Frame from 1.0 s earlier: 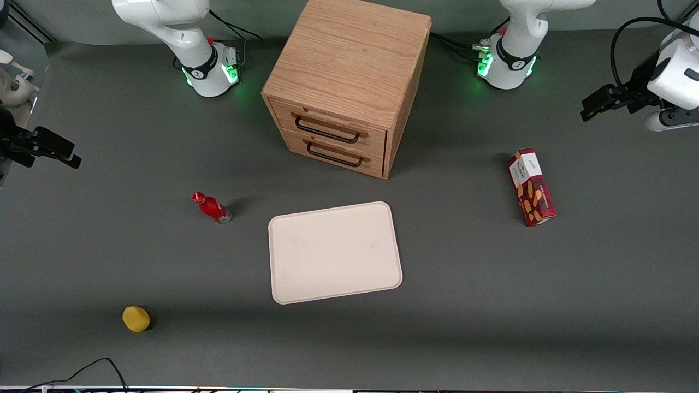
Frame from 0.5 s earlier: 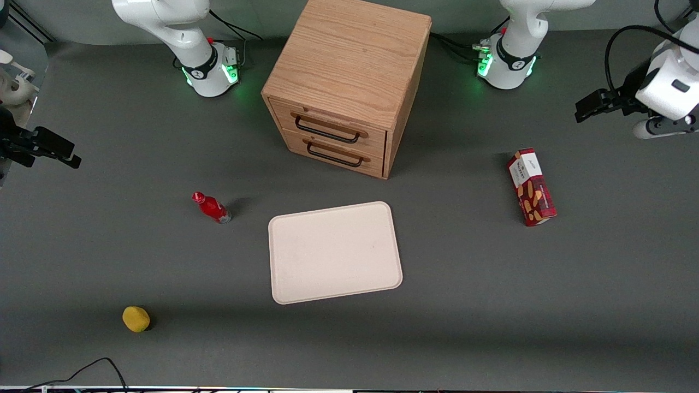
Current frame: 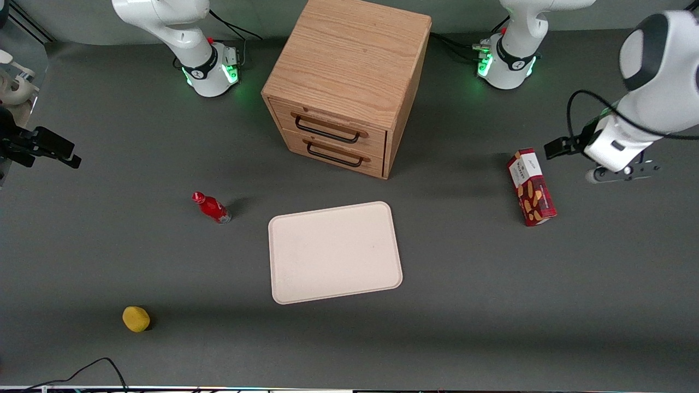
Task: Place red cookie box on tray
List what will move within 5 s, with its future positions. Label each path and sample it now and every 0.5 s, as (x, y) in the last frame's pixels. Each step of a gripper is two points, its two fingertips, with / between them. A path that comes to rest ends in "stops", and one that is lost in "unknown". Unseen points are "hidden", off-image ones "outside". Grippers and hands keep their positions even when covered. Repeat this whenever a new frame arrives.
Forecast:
red cookie box: (532, 188) (532, 188) (532, 188) (534, 184) (539, 177) (544, 170) (496, 178) (434, 192) (387, 208) (378, 230) (374, 239)
gripper: (548, 156)/(586, 152) (531, 181)/(564, 177) (528, 193)/(557, 189) (524, 194)/(546, 190) (530, 193)/(536, 192) (537, 181)/(543, 180) (547, 148)/(555, 147) (464, 167)/(472, 164) (371, 225)/(377, 221) (371, 248)/(378, 245) (370, 247)/(376, 245)

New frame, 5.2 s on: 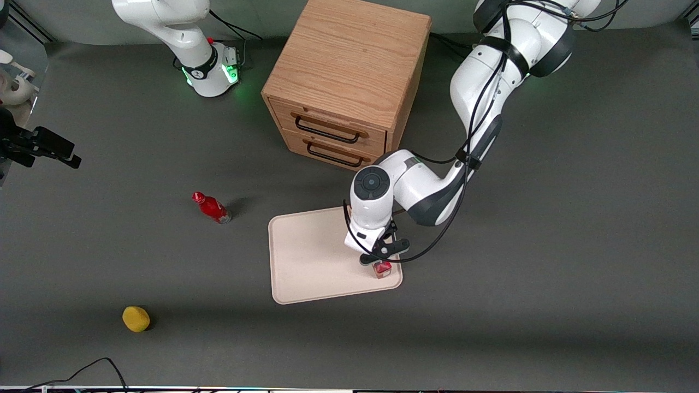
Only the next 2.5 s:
gripper: (370, 246)/(376, 244) (367, 247)/(381, 242) (370, 241)/(400, 230) (399, 208)/(435, 204) (490, 169)/(531, 169) (592, 153)/(638, 154)

